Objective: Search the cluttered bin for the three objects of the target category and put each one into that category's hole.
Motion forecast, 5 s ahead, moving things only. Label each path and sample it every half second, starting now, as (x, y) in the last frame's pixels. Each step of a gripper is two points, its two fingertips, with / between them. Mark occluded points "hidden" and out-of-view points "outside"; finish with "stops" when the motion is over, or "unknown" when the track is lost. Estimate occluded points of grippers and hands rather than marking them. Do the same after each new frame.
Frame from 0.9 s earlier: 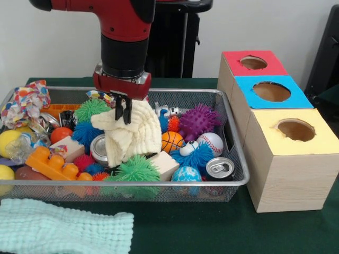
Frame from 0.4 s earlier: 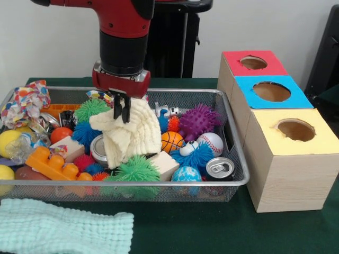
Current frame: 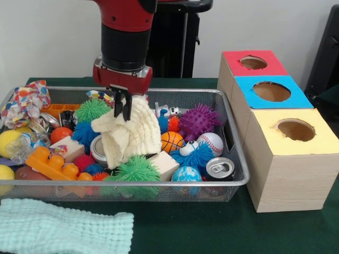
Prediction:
gripper: (120, 118)/(120, 118) (125, 118)/(125, 118) (134, 118)/(134, 118) (134, 118)/(134, 118) (145, 120)/(124, 116) (145, 120)/(125, 117) (163, 112)/(142, 108) (208, 92)/(187, 88) (204, 90)/(182, 85) (184, 97)/(163, 92) (172, 104)/(152, 99)

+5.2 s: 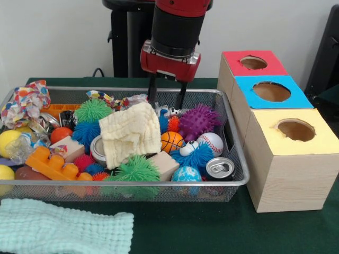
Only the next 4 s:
cream cloth: (130, 133) (130, 133) (130, 133) (128, 134) (129, 134) (129, 134) (130, 135) (139, 134) (138, 134)
gripper: (172, 105)/(151, 101) (173, 109)/(153, 104) (175, 119)/(155, 115) (151, 140)/(131, 137) (144, 139)/(125, 136) (147, 139)/(129, 136) (141, 145)/(123, 142) (156, 140)/(138, 138) (156, 137)/(137, 135)

